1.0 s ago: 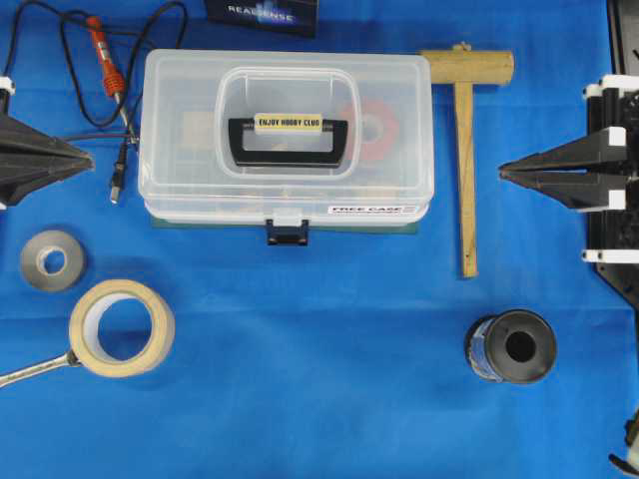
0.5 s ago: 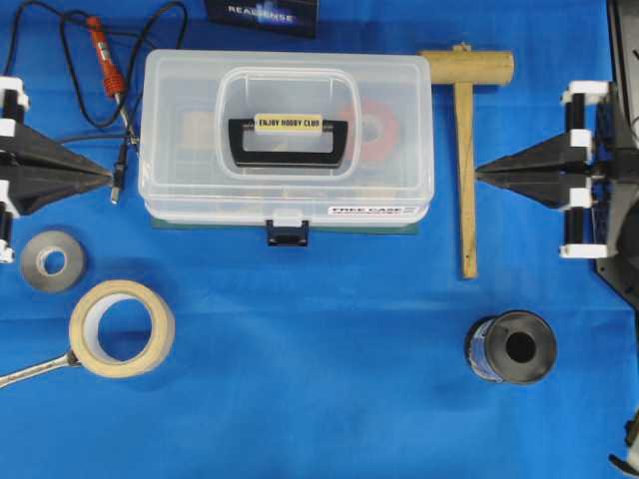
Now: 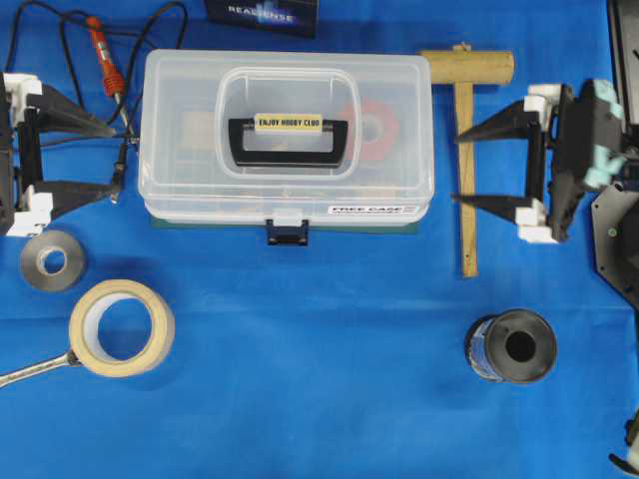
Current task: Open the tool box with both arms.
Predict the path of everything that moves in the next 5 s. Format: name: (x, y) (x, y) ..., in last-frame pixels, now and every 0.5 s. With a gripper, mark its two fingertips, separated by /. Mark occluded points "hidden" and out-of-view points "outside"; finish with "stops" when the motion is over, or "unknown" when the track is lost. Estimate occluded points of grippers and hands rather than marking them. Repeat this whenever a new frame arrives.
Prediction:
clear plastic tool box: (287, 139) (287, 139) (287, 139) (287, 137) (286, 133) (285, 128) (285, 121) (285, 116) (288, 112) stops
robot's left gripper: (114, 127)/(121, 196) (122, 109)/(135, 170) (134, 109)/(146, 172) (134, 109)/(146, 172) (127, 98)/(139, 163) (112, 70)/(129, 136) (100, 29)/(126, 94) outside/(122, 55) outside/(134, 26) outside outside
robot's right gripper: (456, 204)/(464, 137) (431, 177)/(446, 116) (423, 177)/(438, 115) (423, 174)/(438, 113) (433, 163)/(448, 98) (436, 143)/(455, 77) (439, 105)/(465, 40) (444, 72)/(475, 10) (449, 39)/outside (447, 11)/outside outside

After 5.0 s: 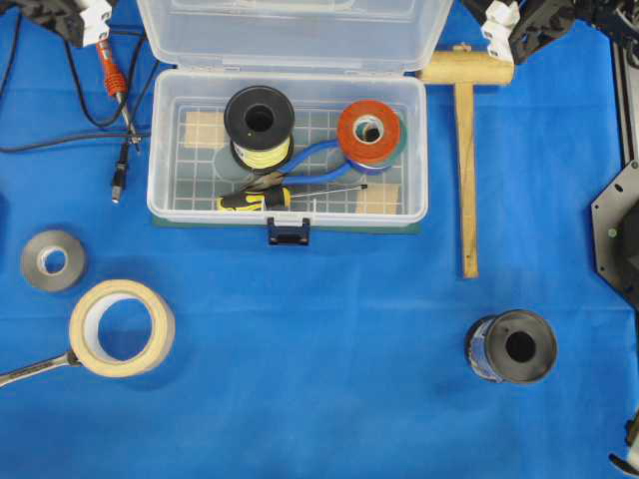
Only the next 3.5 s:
robot's left gripper: outside outside outside (107, 3)/(138, 64) (140, 122)/(144, 191) (114, 137)/(114, 209) (84, 156)/(81, 226) (83, 162)/(78, 232)
robot's right gripper: outside outside outside (452, 53)/outside (423, 195)/(431, 125) (451, 211)/(456, 139) (492, 220)/(496, 152) (496, 222)/(500, 157)

